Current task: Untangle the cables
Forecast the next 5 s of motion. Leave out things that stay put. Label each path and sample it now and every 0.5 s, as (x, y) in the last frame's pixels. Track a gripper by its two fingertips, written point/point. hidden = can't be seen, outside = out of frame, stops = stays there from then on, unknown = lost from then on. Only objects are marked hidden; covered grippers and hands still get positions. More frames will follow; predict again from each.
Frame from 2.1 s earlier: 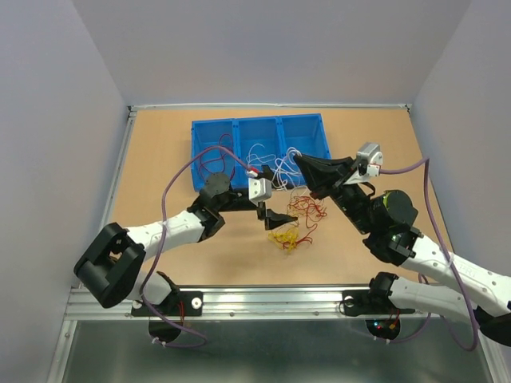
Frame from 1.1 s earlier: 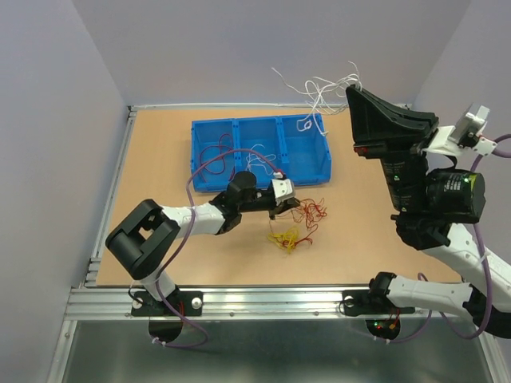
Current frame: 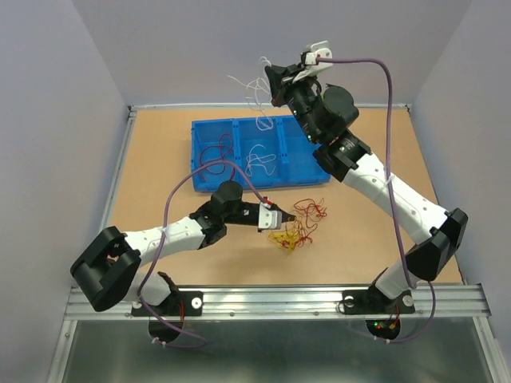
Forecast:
long white cable: (259, 96) (260, 115) (259, 134) (257, 153) stops
thin red cable: (305, 216) (305, 217) (305, 217) (305, 217) (302, 209) (296, 200) (291, 193) (300, 185) (317, 179) (332, 175) (335, 172)
yellow cable: (285, 239) (286, 238) (286, 238) (287, 237) (285, 237) (284, 233) (282, 231) (282, 225) (283, 221) (288, 225) (296, 231)
thin white cable: (297, 220) (297, 222) (297, 222) (297, 222) (293, 207) (285, 194) (277, 186) (285, 185) (298, 185) (309, 185) (315, 183)
thin red cable: (296, 227) (296, 228) (296, 228) (296, 228) (293, 222) (291, 219) (289, 218) (291, 214) (295, 212) (302, 215) (307, 219)
robot's left gripper: (296, 218)/(296, 218) (297, 221)/(297, 221) (298, 221)/(298, 221) (297, 219)/(297, 219) (292, 201)/(292, 201) (277, 177)/(277, 177) (271, 172)/(271, 172) (257, 156)/(278, 179) (277, 173)/(288, 203) (291, 184)/(298, 211) (302, 195)/(305, 219)
robot's right gripper: (266, 65)/(266, 65) (257, 83)/(257, 83) (259, 106)/(259, 106) (259, 131)/(273, 128) (296, 153)/(316, 145) (287, 178)/(301, 162) (279, 188)/(283, 181) (314, 159)/(314, 159) (316, 168)/(316, 168) (342, 165)/(342, 165) (340, 162)/(340, 162)

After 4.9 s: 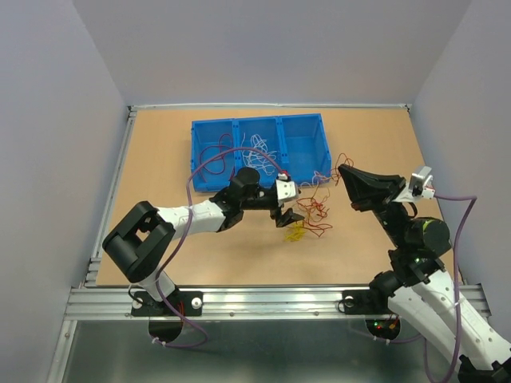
thick red cable: (313, 215) (315, 215) (310, 212) (299, 199) (299, 199) (296, 203) (284, 214) (282, 220) (282, 220) (281, 217) (278, 212)
thin red cable: (335, 172) (335, 172) (352, 176) (394, 173) (354, 160) (318, 163) (287, 151) (242, 140) (228, 158) (222, 164) (222, 164)
yellow cable: (295, 231) (296, 231) (295, 226) (279, 199) (279, 199) (275, 213) (276, 232) stops
thin white cable: (315, 183) (315, 183) (311, 180) (270, 169) (271, 169) (277, 171) (270, 173) (262, 169) (262, 169) (260, 172) (258, 173)
thin red cable: (307, 219) (308, 219) (300, 215) (292, 199) (292, 199) (285, 206) (276, 224) stops
robot's left gripper: (301, 193)/(305, 218) (314, 209)/(315, 220) (302, 189)/(302, 189) (267, 158)/(267, 158) (274, 159)/(274, 159) (286, 175)/(286, 175) (278, 190)/(278, 190) (276, 210)/(276, 210) (279, 209)/(279, 209) (275, 197)/(275, 197) (263, 176)/(263, 176)
robot's right gripper: (341, 163)/(341, 163) (341, 162)/(341, 162) (368, 171)/(368, 171) (407, 180)/(407, 180) (351, 158)/(351, 158) (324, 158)/(324, 158) (289, 142)/(289, 142) (233, 134)/(233, 134) (217, 133)/(229, 124) (259, 160)/(275, 142) (267, 180)/(282, 160)

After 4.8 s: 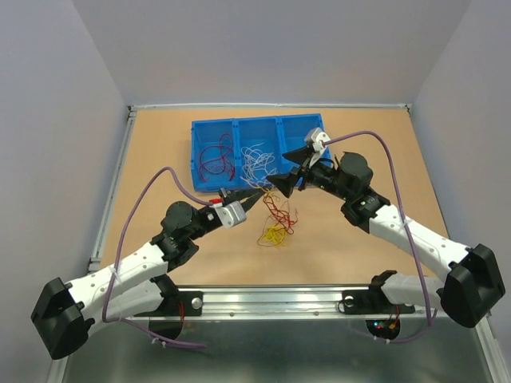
thick red cable: (279, 214) (277, 209) (274, 207) (283, 191) (323, 183) (353, 193) (334, 208) (313, 214) (309, 217) (306, 224) (304, 228)
yellow cable: (275, 235) (275, 234) (275, 234) (271, 222) (303, 207) (346, 219) (348, 230) (340, 231) stops
thin white cable: (259, 175) (257, 171) (255, 169) (247, 163) (230, 161) (221, 155) (218, 149) (240, 162) (257, 171) (254, 166) (255, 166)
thin red cable: (276, 227) (277, 225) (276, 224) (279, 217) (304, 212) (339, 222) (341, 233) (334, 235) stops
robot's left gripper: (270, 186)/(270, 186) (260, 172)/(260, 172) (255, 166)/(255, 166) (228, 149)/(228, 149) (213, 140)/(213, 140) (211, 137)/(211, 137) (219, 138)/(219, 138) (250, 158)/(250, 158) (259, 167)/(259, 167) (255, 161)/(255, 161) (260, 168)/(260, 168)
robot's right gripper: (267, 174)/(283, 154) (266, 187)/(279, 166) (259, 201)/(265, 184) (269, 180)/(269, 180) (343, 163)/(343, 163) (388, 176)/(388, 176) (293, 200)/(304, 183) (276, 204)/(286, 184) (274, 199)/(286, 182) (269, 200)/(286, 186) (262, 198)/(278, 179)

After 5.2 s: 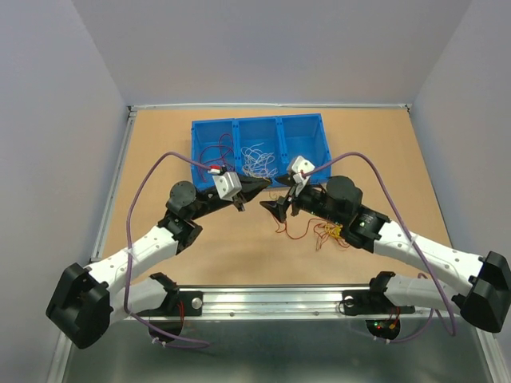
thin white cable: (259, 170) (259, 173) (271, 165) (311, 136) (306, 170) (303, 178) (303, 183) (303, 184) (300, 159) (298, 145) (297, 148)
thin red cable: (334, 235) (334, 235) (334, 235) (337, 229) (339, 225) stops
robot's left gripper: (272, 180)/(272, 180) (274, 187)/(274, 187) (251, 156)/(269, 179) (263, 161)/(277, 183) (270, 163)/(282, 186) (282, 169)/(293, 193) (273, 161)/(287, 183) (267, 155)/(284, 176) (268, 155)/(284, 176) (270, 157)/(285, 178) (272, 158)/(286, 180)
robot's right gripper: (259, 201)/(273, 179) (253, 197)/(255, 193) (273, 171)/(273, 171) (311, 144)/(311, 144) (297, 132)/(321, 130) (310, 130)/(335, 129) (298, 177)/(319, 174) (295, 195)/(314, 191) (306, 187)/(306, 187) (296, 150)/(296, 150) (296, 150)/(316, 149)

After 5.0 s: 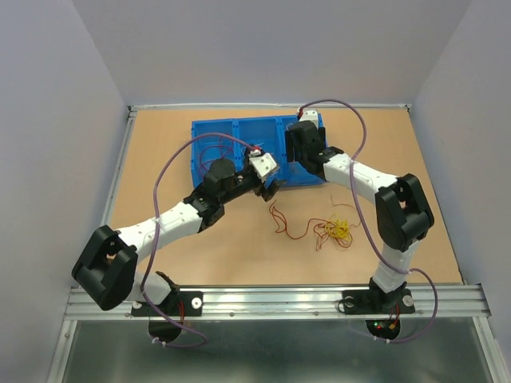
thick red cable: (303, 227) (303, 227) (303, 227) (303, 227) (303, 229) (285, 217) (280, 217) (278, 215) (258, 181) (228, 132) (203, 54)
yellow cable: (339, 231) (339, 231) (339, 231) (338, 231) (334, 231) (307, 211) (298, 208) (291, 208) (280, 203) (269, 196) (271, 211)
thin red cable: (339, 225) (339, 225) (339, 225) (338, 225) (336, 225) (305, 213) (296, 214) (293, 217) (289, 213) (285, 206) (287, 223)
robot's left gripper: (272, 158)/(286, 180) (289, 176)/(298, 199) (306, 200)/(312, 222) (315, 218)/(317, 230) (313, 224)/(313, 224) (301, 196)/(301, 196) (291, 185)/(291, 185) (286, 183)/(286, 183) (272, 166)/(272, 166) (218, 69)/(218, 69) (183, 20)/(183, 20)
robot's right gripper: (296, 150)/(316, 149) (317, 152)/(342, 154) (335, 156)/(361, 160) (337, 158)/(363, 161) (338, 159)/(364, 162) (311, 174)/(332, 163) (295, 186)/(307, 170) (283, 192)/(288, 185) (273, 186)/(277, 179) (267, 190)/(269, 187) (273, 188)/(274, 187)

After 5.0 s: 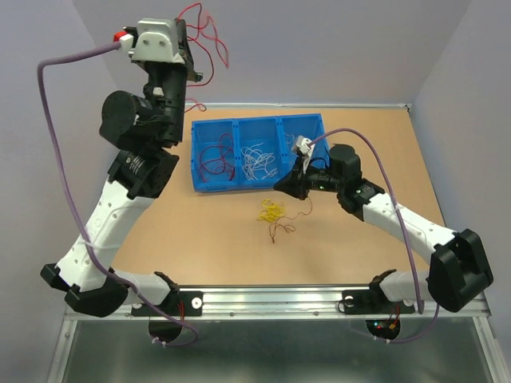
thick red cable: (202, 49) (212, 113) (210, 117) (212, 144) (214, 150) (216, 156) (216, 160) (215, 159) stops
robot's left gripper: (180, 19)/(180, 19) (199, 55)/(199, 55) (186, 82)/(186, 82) (199, 100)/(199, 100) (206, 107)/(206, 107) (214, 122)/(214, 122) (213, 144)/(221, 148) (225, 133)/(241, 147) (268, 179)/(272, 202) (267, 188)/(268, 208) (269, 191)/(269, 213)
robot's right gripper: (273, 187)/(273, 187) (283, 189)/(284, 188) (290, 184)/(291, 183) (292, 182)/(293, 181) (293, 181)/(293, 180) (294, 179)/(294, 178) (294, 179)/(295, 177) (292, 182)/(295, 179) (297, 177)/(304, 171) stops

